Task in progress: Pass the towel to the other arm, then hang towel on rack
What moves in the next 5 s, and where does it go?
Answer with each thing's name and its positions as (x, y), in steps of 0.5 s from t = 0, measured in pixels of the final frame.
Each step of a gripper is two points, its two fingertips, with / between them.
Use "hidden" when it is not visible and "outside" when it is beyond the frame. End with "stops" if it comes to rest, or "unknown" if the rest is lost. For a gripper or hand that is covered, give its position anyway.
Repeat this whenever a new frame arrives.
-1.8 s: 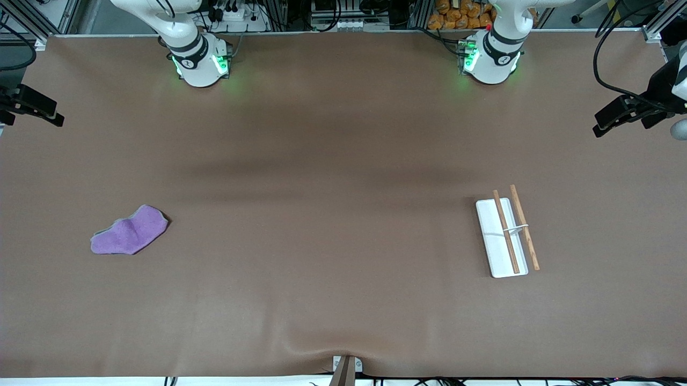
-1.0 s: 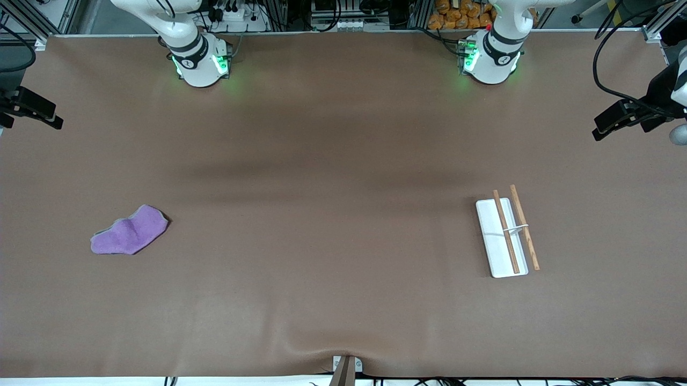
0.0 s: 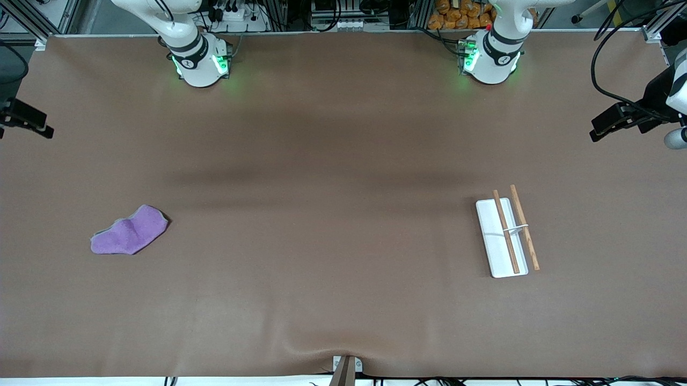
purple towel: (131, 232) (131, 232) (131, 232) (131, 232) (131, 232) (131, 232) (131, 232) (131, 232) (129, 233) (127, 236) (110, 256)
robot's right gripper: (5, 139)/(51, 138) outside/(41, 167) (21, 200)/(59, 198) (39, 227)/(74, 223) (65, 243)/(96, 232) (76, 250)/(103, 234) (86, 249)/(111, 233) (93, 248)/(116, 234) (103, 243)/(109, 240) (102, 245)/(104, 243) (80, 250)/(83, 249)

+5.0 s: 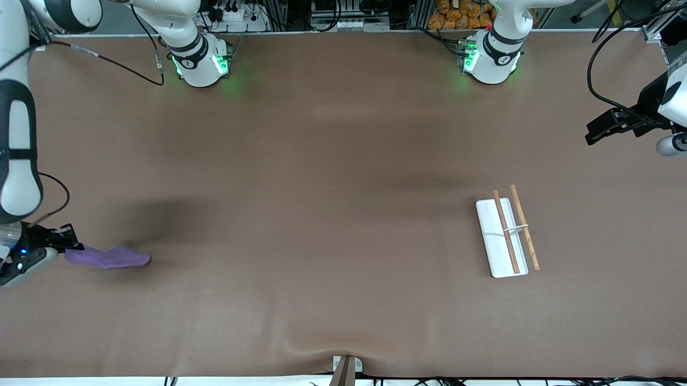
purple towel: (108, 257) (113, 258) (158, 255) (203, 252) (257, 234) (288, 219) (304, 210) (318, 200) (337, 193) (352, 188) (361, 188)
robot's left gripper: (589, 141)/(633, 133) (589, 141)/(632, 133) (589, 141)/(633, 133) (589, 141)/(633, 133) (592, 141)/(635, 133) (582, 141)/(626, 135) (519, 192)/(550, 188) (454, 228)/(475, 218) (415, 230)/(431, 212) (390, 234)/(405, 212) (382, 235)/(394, 211)
robot's right gripper: (80, 250)/(82, 248) (83, 250)/(86, 248) (131, 245)/(133, 242) (180, 237)/(182, 235) (239, 220)/(240, 218) (278, 202)/(280, 201) (297, 191)/(299, 190) (313, 181)/(315, 180) (334, 173)/(336, 173) (348, 168)/(351, 167) (364, 166)/(367, 165)

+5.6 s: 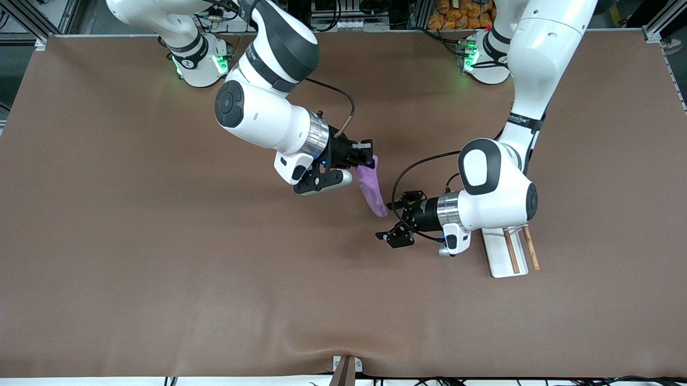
purple towel: (370, 188) (370, 188) (373, 188) (433, 207) (484, 211) (512, 198) (507, 202) (502, 206) (509, 217) (517, 222) (521, 224)
robot's left gripper: (377, 235)/(387, 207) (372, 228)/(381, 201) (376, 217)/(377, 211) (423, 213)/(423, 212) (502, 199)/(503, 198) (535, 191)/(536, 191) (526, 191)/(527, 190) (523, 193)/(524, 193) (526, 214)/(527, 214) (552, 223)/(552, 222) (563, 231)/(564, 230)
robot's right gripper: (370, 165)/(373, 165) (370, 166)/(373, 165) (370, 166)/(373, 165) (369, 166)/(373, 165) (352, 172)/(378, 165) (279, 196)/(311, 185) (194, 196)/(231, 188) (115, 175)/(155, 172) (46, 149)/(87, 145) (31, 126)/(74, 125) (24, 135)/(68, 134)

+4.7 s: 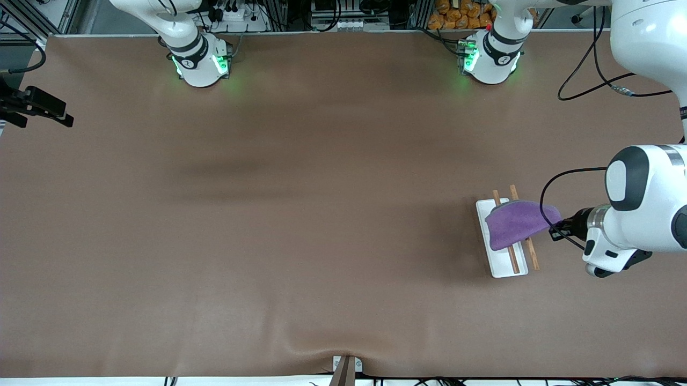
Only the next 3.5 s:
robot's left gripper: (555, 226)/(556, 225) (563, 231)/(564, 231) (552, 241)/(573, 233) (566, 230)/(601, 217) (571, 202)/(611, 191) (571, 148)/(616, 139) (562, 158)/(606, 150) (576, 153)/(620, 147)
robot's right gripper: (29, 127)/(71, 126) (26, 135)/(70, 134) (25, 135)/(69, 134) (24, 134)/(67, 136) (25, 135)/(67, 138) (25, 137)/(67, 140) stops

